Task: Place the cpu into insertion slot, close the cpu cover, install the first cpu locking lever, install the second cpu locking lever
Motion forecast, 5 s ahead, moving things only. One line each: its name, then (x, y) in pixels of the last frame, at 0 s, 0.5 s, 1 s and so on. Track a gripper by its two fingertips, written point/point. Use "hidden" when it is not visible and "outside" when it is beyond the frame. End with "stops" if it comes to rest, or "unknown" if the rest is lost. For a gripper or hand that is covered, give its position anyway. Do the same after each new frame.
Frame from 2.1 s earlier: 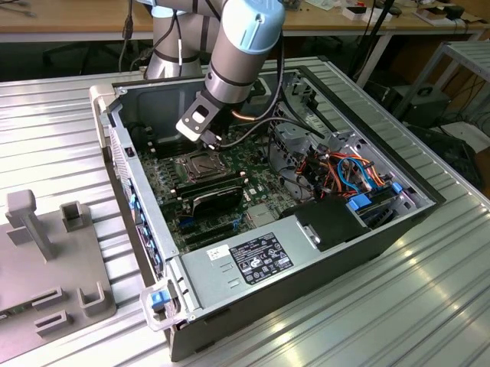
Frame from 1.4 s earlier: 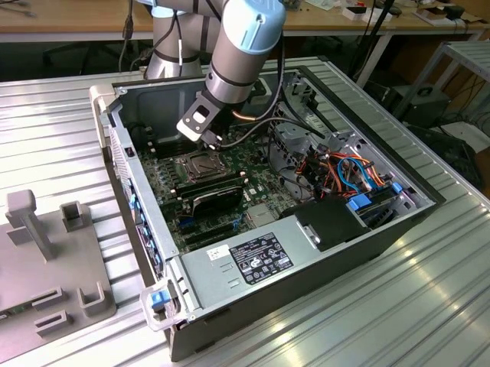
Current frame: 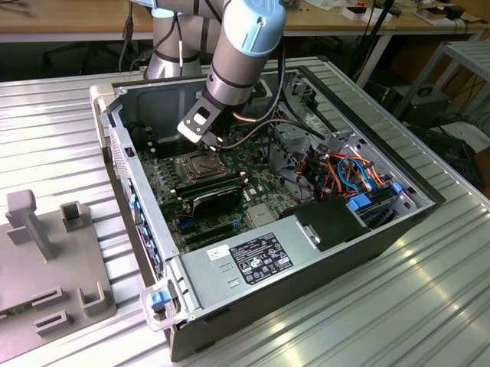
gripper: (205, 147)/(205, 147) (205, 148)/(205, 148) (205, 149)/(205, 148) (205, 149)/(205, 149) (205, 150)/(205, 149) (206, 146)/(206, 146) (207, 143)/(206, 142) (207, 140)/(207, 140) (207, 136)/(207, 135) (208, 132)/(208, 132) (208, 130)/(208, 129)

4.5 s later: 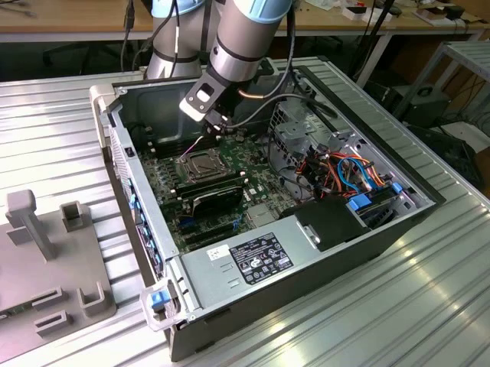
gripper: (208, 132)/(208, 132) (208, 130)/(208, 129) (209, 128)/(209, 127) (206, 130)/(206, 130) (201, 132)/(201, 132) (199, 137)/(198, 136) (197, 133)/(196, 133) (196, 134)/(196, 134) (195, 137)/(195, 137) stops

